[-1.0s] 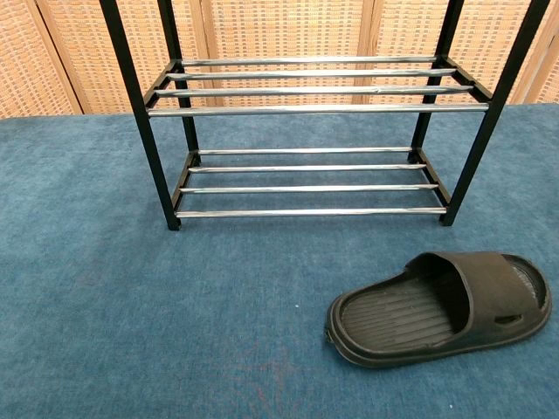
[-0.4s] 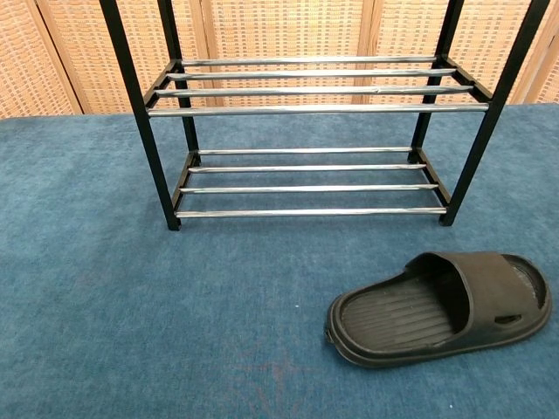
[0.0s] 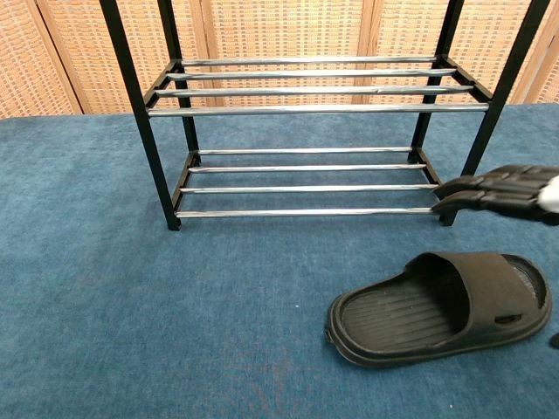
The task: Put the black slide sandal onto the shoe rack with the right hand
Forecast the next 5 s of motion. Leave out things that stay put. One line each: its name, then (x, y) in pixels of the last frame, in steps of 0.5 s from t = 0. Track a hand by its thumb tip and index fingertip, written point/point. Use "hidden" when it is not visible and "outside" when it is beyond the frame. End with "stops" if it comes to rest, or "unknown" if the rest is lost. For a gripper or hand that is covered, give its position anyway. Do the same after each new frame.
black slide sandal: (441, 309) (441, 309) (441, 309) (441, 308) (433, 303) (421, 279) (421, 229) (387, 135) (351, 95) (329, 85) (320, 71)
right robot hand: (552, 341)/(433, 209) (459, 354)/(362, 251) (424, 363)/(342, 268) (423, 360)/(348, 276) (423, 359)/(342, 286) (436, 339)/(324, 277) (459, 285)/(317, 246) (423, 198)/(287, 167) (386, 140)/(271, 127) (361, 121)/(258, 110) (353, 105)/(254, 93)

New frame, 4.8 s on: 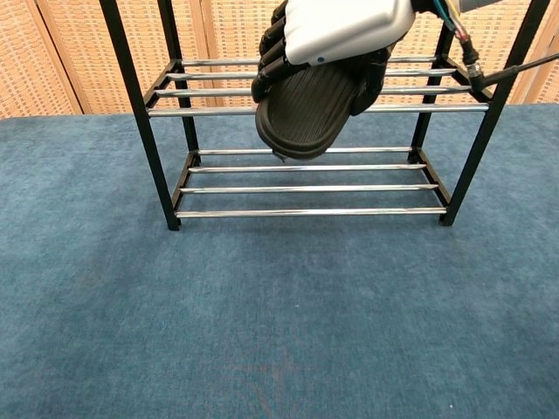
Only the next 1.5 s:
black slide sandal: (321, 78) (319, 60) (312, 60) (306, 64)
right robot hand: (353, 113)/(255, 100) (353, 93)/(252, 83) (350, 82)/(253, 76) (417, 108)/(297, 69)

